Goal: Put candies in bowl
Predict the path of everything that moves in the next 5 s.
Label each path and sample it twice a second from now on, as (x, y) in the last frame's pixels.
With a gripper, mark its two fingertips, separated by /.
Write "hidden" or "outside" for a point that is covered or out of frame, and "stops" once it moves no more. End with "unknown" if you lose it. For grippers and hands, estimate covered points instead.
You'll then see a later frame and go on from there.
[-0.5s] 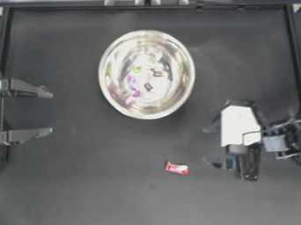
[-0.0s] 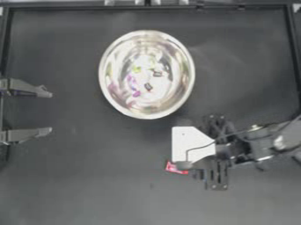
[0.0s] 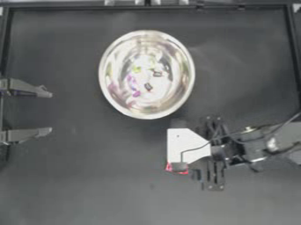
red and white wrapped candy: (177, 168) (177, 168) (177, 168) (177, 168) (177, 168) (177, 167) (170, 132) (164, 97) (153, 83) (140, 81) (140, 80)
right gripper: (180, 144)/(180, 172) (174, 147)/(174, 172) (167, 151)/(168, 172) (168, 155)/(169, 173) (171, 163)/(172, 171) (171, 163)/(172, 170) (167, 129)/(166, 135) (162, 95)/(161, 100) (155, 70)/(152, 81) (147, 51)/(142, 73) (153, 53)/(146, 77)

